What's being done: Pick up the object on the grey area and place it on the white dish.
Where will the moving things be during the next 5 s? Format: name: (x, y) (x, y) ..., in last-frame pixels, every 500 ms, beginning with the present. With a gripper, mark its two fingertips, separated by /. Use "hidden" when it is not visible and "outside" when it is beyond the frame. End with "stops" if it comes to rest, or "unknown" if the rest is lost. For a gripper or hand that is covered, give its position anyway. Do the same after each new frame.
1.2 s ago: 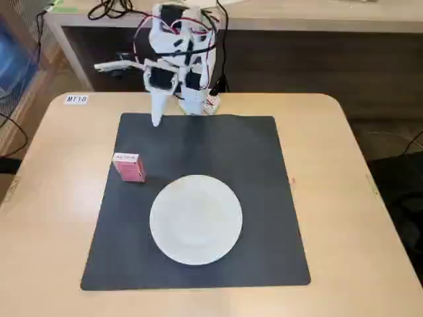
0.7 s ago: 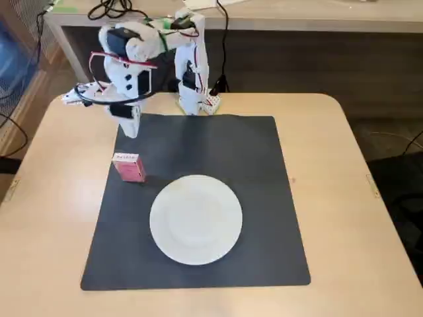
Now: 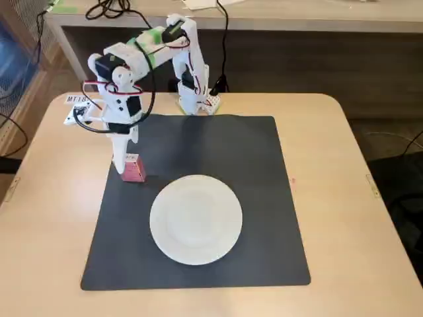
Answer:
small pink box: (130, 168) (130, 168) (130, 167) (134, 166) (164, 176) (204, 191) (204, 198) stops
white robot gripper: (121, 173)/(135, 142) (124, 182)/(137, 152) (126, 179)/(135, 160) (133, 172)/(137, 164) (165, 181)/(167, 172) (206, 197)/(206, 187) (206, 207)/(205, 195) (207, 212)/(205, 194) (207, 218)/(204, 193) (207, 220)/(204, 190) (208, 216)/(204, 182)

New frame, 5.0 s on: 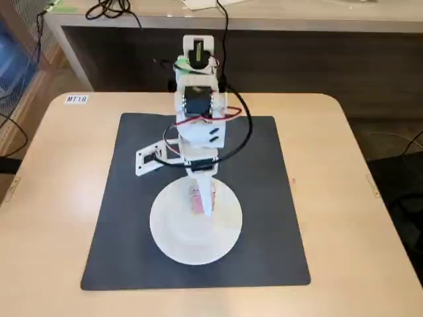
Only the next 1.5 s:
white robot gripper: (208, 216)/(204, 182) (202, 168)/(200, 139) (194, 144)/(194, 131) (195, 153)/(195, 140)

